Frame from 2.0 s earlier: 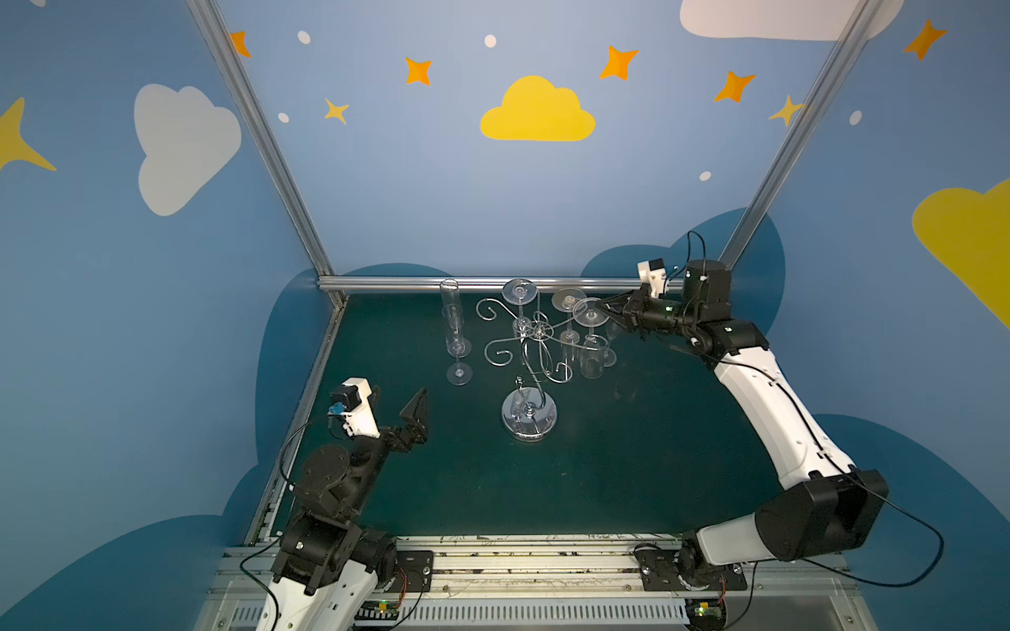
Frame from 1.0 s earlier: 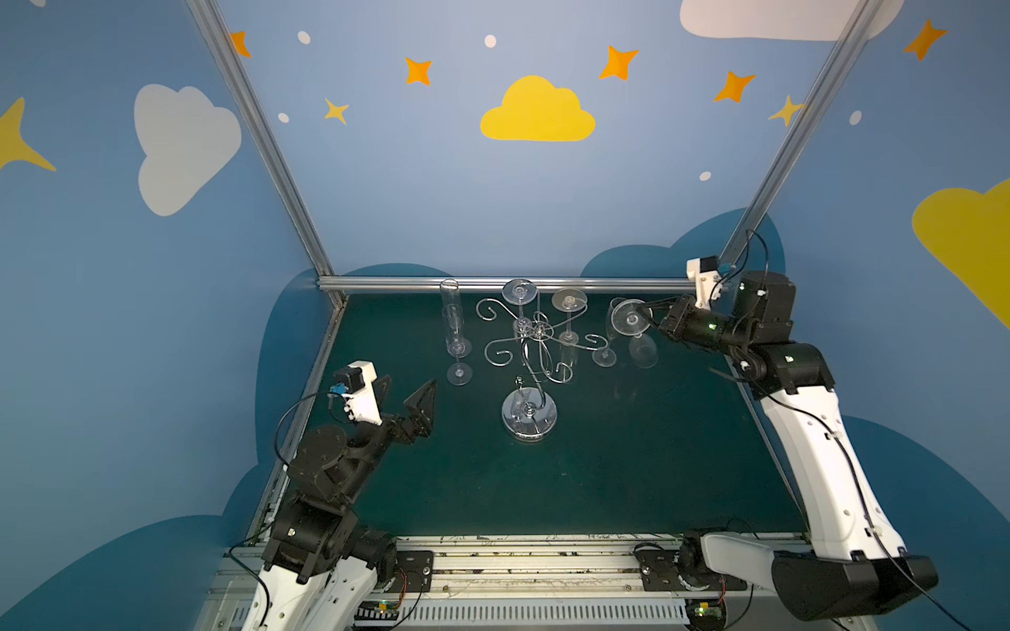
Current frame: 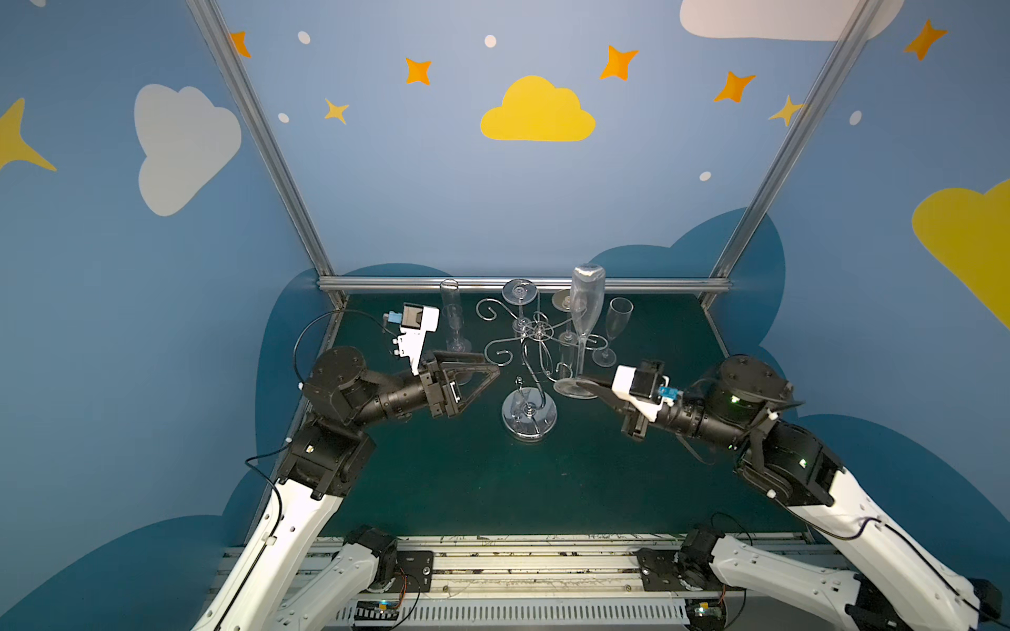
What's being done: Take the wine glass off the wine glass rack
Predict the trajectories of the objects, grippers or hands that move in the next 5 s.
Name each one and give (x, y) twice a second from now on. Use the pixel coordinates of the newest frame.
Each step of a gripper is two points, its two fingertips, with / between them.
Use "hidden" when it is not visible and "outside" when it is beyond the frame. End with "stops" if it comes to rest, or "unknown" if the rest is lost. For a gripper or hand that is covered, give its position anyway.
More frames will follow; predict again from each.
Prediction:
clear tapered wine glass: (584, 325) (544, 323) (535, 330) (531, 335) (532, 336) (515, 333) (508, 333) (533, 345) (546, 350) stops
left gripper: (502, 372)/(499, 368) (537, 385)/(533, 379) (543, 383)/(540, 377) (547, 381)/(544, 376) (549, 380)/(546, 375) (537, 379)/(533, 374) (527, 375)/(524, 371) (538, 382)/(535, 377) (540, 383)/(537, 379) stops
right gripper: (574, 383)/(576, 379) (538, 402)/(540, 398) (530, 413)/(530, 409) (525, 417)/(525, 413) (521, 424)/(524, 412) (545, 427)/(569, 375) (579, 380)/(622, 317) (532, 366)/(567, 306) (516, 358)/(570, 309) (515, 350)/(569, 314) (521, 347)/(569, 314)

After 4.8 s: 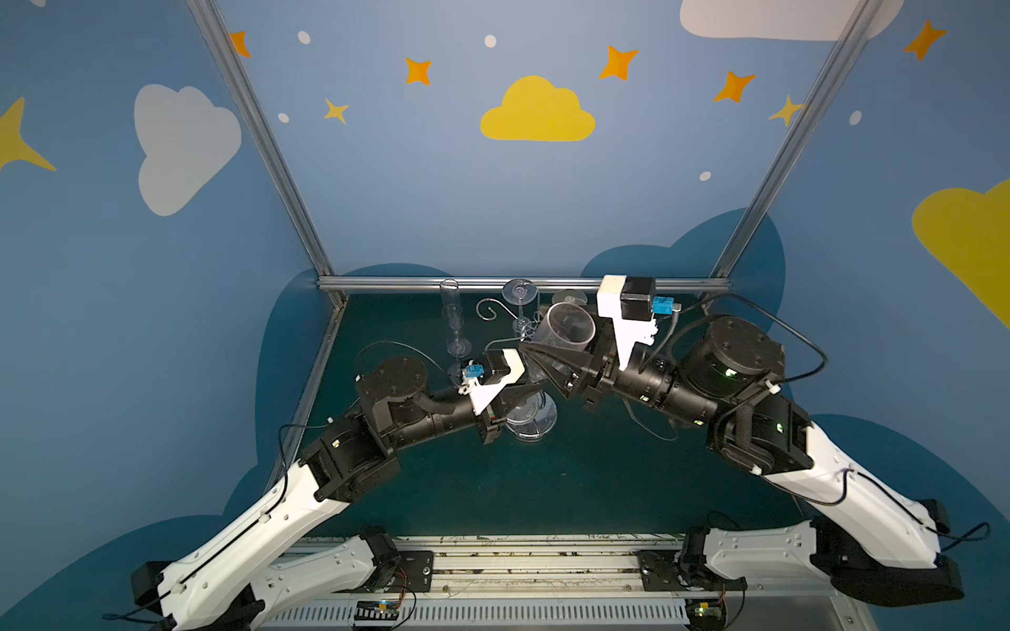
clear tapered wine glass: (552, 350) (551, 357) (585, 355) (668, 358) (656, 375) (638, 369) (629, 366) stops
left gripper: (544, 385)/(541, 379) (540, 394)/(527, 373) (510, 402)/(488, 372) (473, 399)/(445, 374) (473, 386)/(443, 364) (472, 372)/(443, 358) (484, 361)/(455, 350) (491, 355)/(462, 344) (490, 351)/(460, 340) stops
right gripper: (521, 344)/(570, 312) (521, 353)/(569, 317) (557, 350)/(578, 309) (641, 344)/(675, 317) (634, 349)/(663, 338) (623, 345)/(652, 338) (613, 342)/(642, 336) (607, 338)/(636, 334) (606, 336)/(635, 333) (607, 338)/(645, 318) (608, 340)/(657, 302)

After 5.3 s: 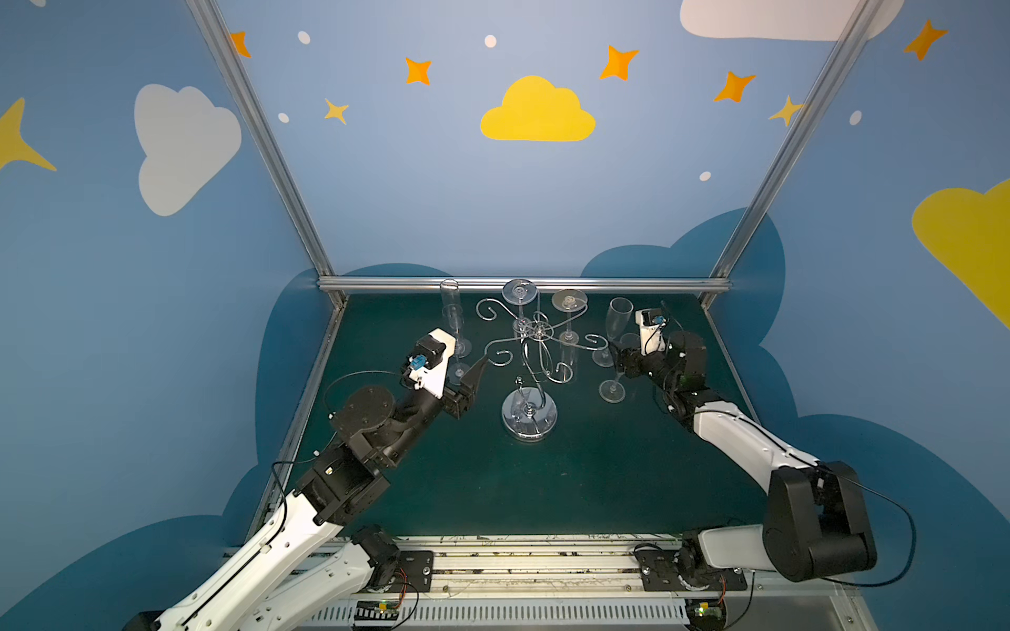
clear cylindrical wine glass: (521, 312) (521, 312) (521, 312) (521, 312) (521, 312) (519, 311) (518, 304) (518, 301) (516, 290) (521, 284) (527, 279)
left gripper: (489, 353)/(456, 341) (481, 317)/(455, 309) (484, 288)/(470, 283) (496, 273)/(493, 268) (508, 287)/(508, 282) (513, 291)/(513, 286) (514, 290)/(514, 286) (516, 289)/(516, 286) (516, 281)/(516, 278) (521, 272)/(521, 269) (527, 268)/(527, 265)
right gripper: (609, 341)/(663, 301) (623, 339)/(682, 308) (641, 347)/(695, 325) (655, 361)/(700, 350) (658, 369)/(699, 358) stops

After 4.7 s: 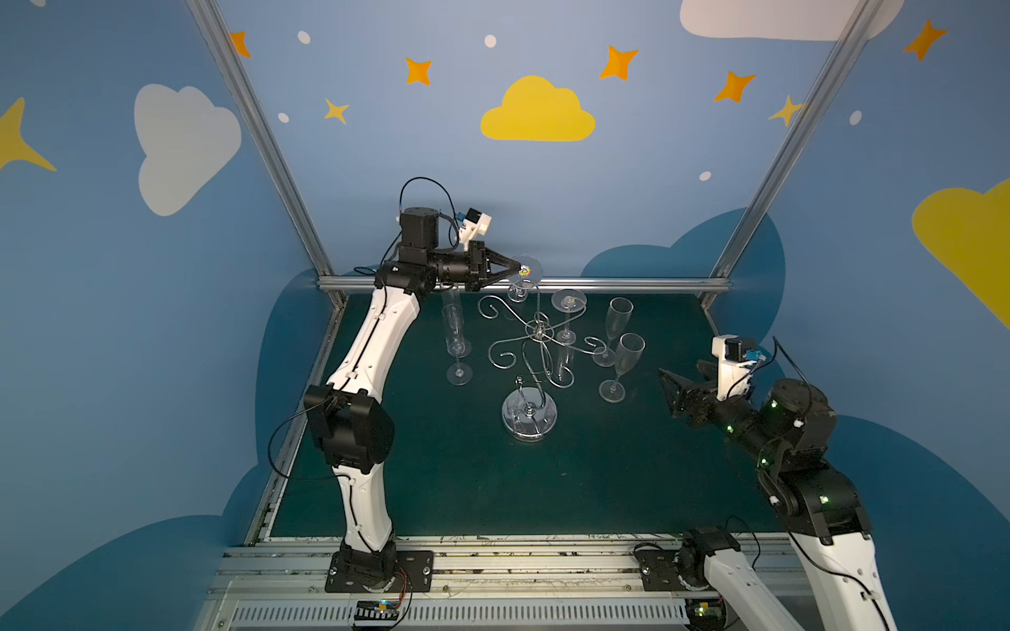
clear cylindrical wine glass: (522, 281) (529, 281) (530, 287) (525, 291) (518, 292) (508, 295) (499, 286) (496, 280) (493, 275) (518, 283) (561, 299)
left gripper: (522, 268)/(522, 265) (529, 270)/(529, 266) (529, 276)/(529, 273) (523, 279)/(523, 276) (514, 281)/(514, 278) (507, 284)/(507, 281) (496, 279)/(496, 276) (506, 302)/(504, 298) (516, 324)/(513, 320) (539, 364)/(536, 359) (563, 387)/(562, 390)
right gripper: (658, 371)/(699, 361) (659, 371)/(699, 361) (660, 371)/(700, 361) (660, 372)/(701, 362) (660, 372)/(702, 363) (660, 372)/(702, 363) (663, 374)/(705, 364) (658, 359)/(691, 349) (653, 345)/(676, 333) (628, 343)/(641, 330) (587, 360)/(600, 343)

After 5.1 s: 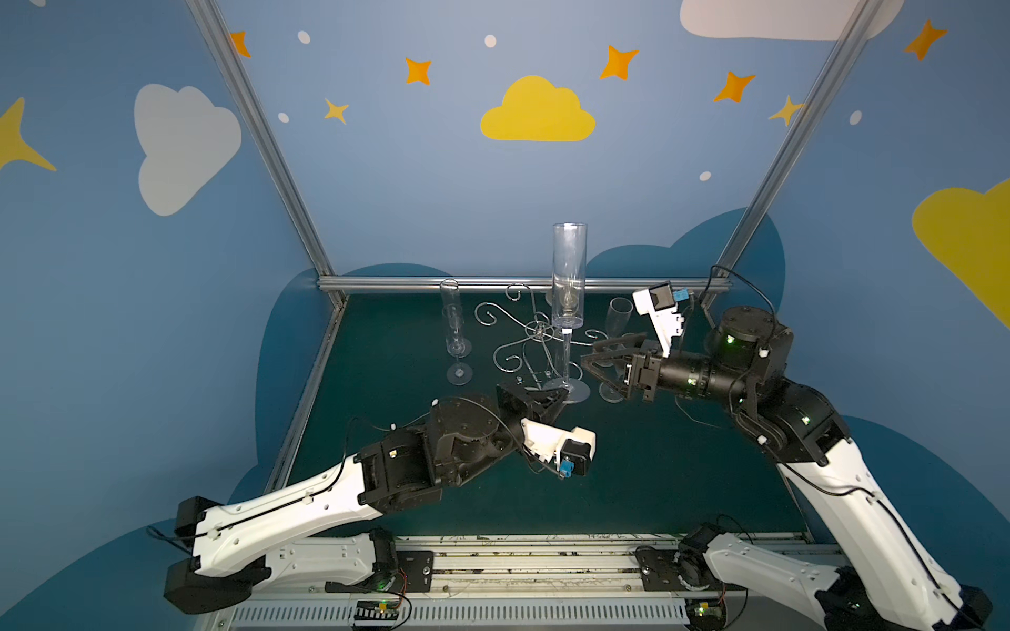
clear cylindrical wine glass: (568, 301) (578, 304) (579, 306) (576, 308) (557, 330) (538, 353) (526, 369) (519, 382) (485, 402) (460, 397) (451, 383)
left gripper: (567, 390)/(567, 394) (573, 390)/(573, 394) (574, 390)/(574, 394) (551, 366)/(567, 405) (553, 364)/(553, 375) (554, 362)/(540, 345) (553, 356)/(530, 327) (544, 359)/(524, 339) (508, 379)/(484, 364) (482, 369)/(453, 363) (467, 348)/(441, 349)
right gripper: (579, 363)/(593, 345) (563, 363)/(574, 352) (560, 360)/(567, 353) (560, 360)/(565, 353) (546, 378)/(551, 372) (532, 397)/(537, 390) (521, 412)/(525, 404) (517, 423)/(529, 393) (552, 421)/(574, 371) (599, 414)/(631, 369) (620, 399)/(662, 363)

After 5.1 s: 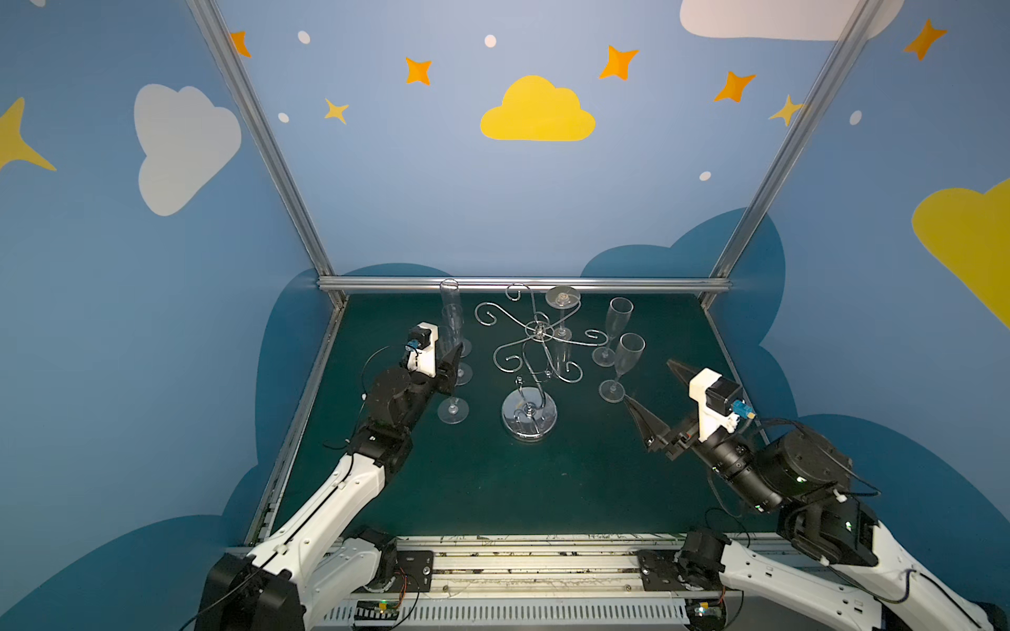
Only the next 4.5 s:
left gripper: (464, 344)/(439, 345) (471, 342)/(443, 342) (472, 343)/(445, 341) (472, 345)/(444, 342) (472, 351)/(439, 346) (467, 357)/(428, 353) (456, 367)/(414, 363) (448, 377)/(410, 375) (452, 391)/(408, 384) (453, 396)/(409, 390)
right gripper: (623, 396)/(668, 361) (627, 383)/(677, 353) (632, 377)/(684, 352) (635, 379)/(686, 353) (637, 382)/(687, 355) (627, 376)/(676, 349) (607, 332)/(653, 311) (594, 282)/(600, 276) (571, 282)/(574, 278) (565, 287)/(568, 282)

